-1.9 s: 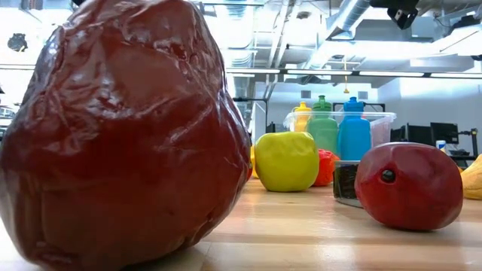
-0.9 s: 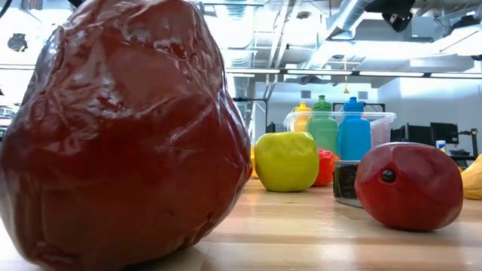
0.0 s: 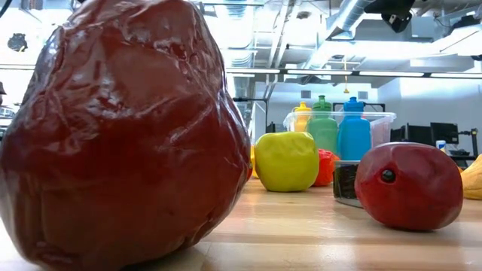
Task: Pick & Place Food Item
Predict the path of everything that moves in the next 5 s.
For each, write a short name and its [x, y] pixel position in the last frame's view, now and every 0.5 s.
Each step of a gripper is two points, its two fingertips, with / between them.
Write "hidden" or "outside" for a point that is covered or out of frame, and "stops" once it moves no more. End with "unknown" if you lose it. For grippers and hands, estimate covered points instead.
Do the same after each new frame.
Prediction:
robot's left gripper: [133, 120]/[139, 127] [131, 133]/[135, 143] [133, 136]/[143, 150] [163, 102]/[178, 96] [209, 103]/[223, 95] [199, 142]/[217, 141] [199, 156]/[212, 156] [205, 157]/[205, 157] [198, 141]/[198, 141] [196, 134]/[196, 134] [188, 113]/[188, 113]

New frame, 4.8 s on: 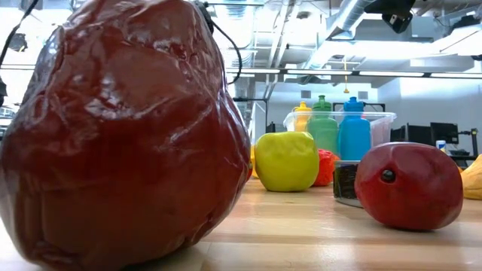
robot's left gripper: [195, 116]/[195, 116] [193, 110]/[195, 110] [192, 130]/[197, 130] [182, 153]/[185, 155] [169, 166]/[169, 168] [161, 167]/[161, 167] [172, 157]/[172, 157] [196, 106]/[199, 104] [192, 136]/[189, 134] [182, 156]/[178, 159] [173, 147]/[171, 149]
robot's right gripper: outside/[365, 10] outside/[365, 10] outside/[365, 11] [366, 7]/[363, 19] [366, 8]/[362, 21] [366, 8]/[362, 20] [366, 8]/[362, 20] [369, 12]/[365, 24] stops

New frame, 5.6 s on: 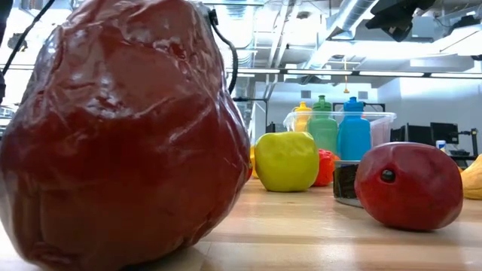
robot's left gripper: [178, 157]/[175, 159] [172, 168]/[171, 168] [169, 149]/[169, 149] [177, 128]/[177, 128] [174, 90]/[174, 90] [124, 101]/[124, 101] [106, 128]/[106, 128] [100, 148]/[100, 148] [119, 122]/[126, 122] [114, 88]/[117, 76] [80, 135]/[77, 133]

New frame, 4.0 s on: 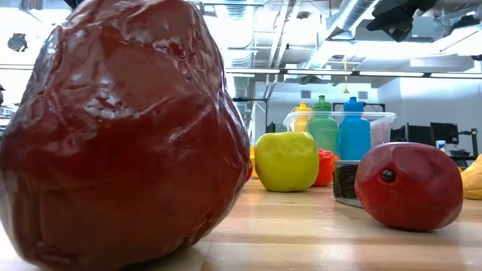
robot's left gripper: [119, 122]/[126, 122] [114, 88]/[117, 76] [80, 135]/[77, 133] [81, 121]/[77, 115] [73, 144]/[74, 134] [98, 143]/[99, 139] [93, 160]/[95, 154] [86, 160]/[89, 156] [121, 150]/[122, 150] [157, 125]/[158, 125] [111, 104]/[111, 104]
robot's right gripper: [372, 17]/[368, 28] [372, 17]/[368, 28] [372, 17]/[368, 28] [372, 17]/[368, 28] [372, 17]/[368, 28] [372, 17]/[368, 28] [372, 17]/[368, 28] [372, 17]/[368, 28] [368, 12]/[364, 23] [342, 10]/[340, 22] [257, 52]/[258, 63]

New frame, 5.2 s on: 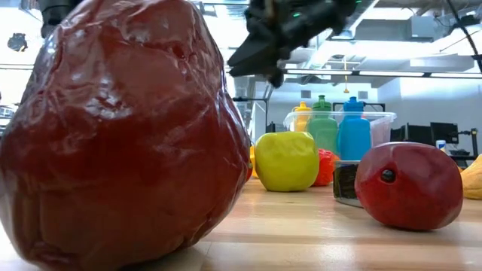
robot's left gripper: [92, 123]/[92, 123] [76, 127]/[76, 127] [83, 129]/[83, 129] [87, 129]/[87, 129] [88, 129]/[88, 129] [97, 128]/[97, 128] [99, 127]/[99, 127] [100, 127]/[100, 127] [102, 125]/[102, 125] [119, 116]/[123, 113] [129, 151]/[142, 140]
robot's right gripper: [224, 68]/[226, 75] [173, 127]/[173, 127] [147, 147]/[147, 147] [157, 154]/[157, 154] [169, 159]/[169, 159] [175, 159]/[175, 159] [189, 143]/[189, 143] [184, 153]/[184, 153] [185, 173]/[185, 173] [191, 181]/[191, 181] [201, 181]/[201, 181]

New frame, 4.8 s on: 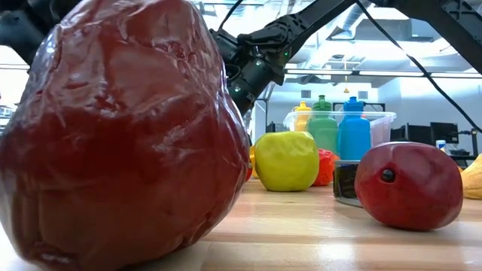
robot's left gripper: [122, 136]/[130, 129] [134, 162]/[155, 144] [137, 159]/[159, 140] [150, 154]/[166, 141] [159, 160]/[159, 160] [167, 169]/[167, 169] [182, 154]/[182, 154] [167, 142]/[167, 142] [163, 158]/[163, 158] [174, 171]/[174, 171] [177, 170]/[177, 170]
robot's right gripper: [198, 178]/[198, 178] [200, 182]/[200, 182] [213, 157]/[213, 157] [237, 173]/[237, 173] [217, 174]/[217, 174] [204, 158]/[204, 158] [190, 138]/[190, 138] [224, 155]/[224, 155] [226, 182]/[226, 182] [227, 171]/[227, 171] [217, 153]/[217, 153]

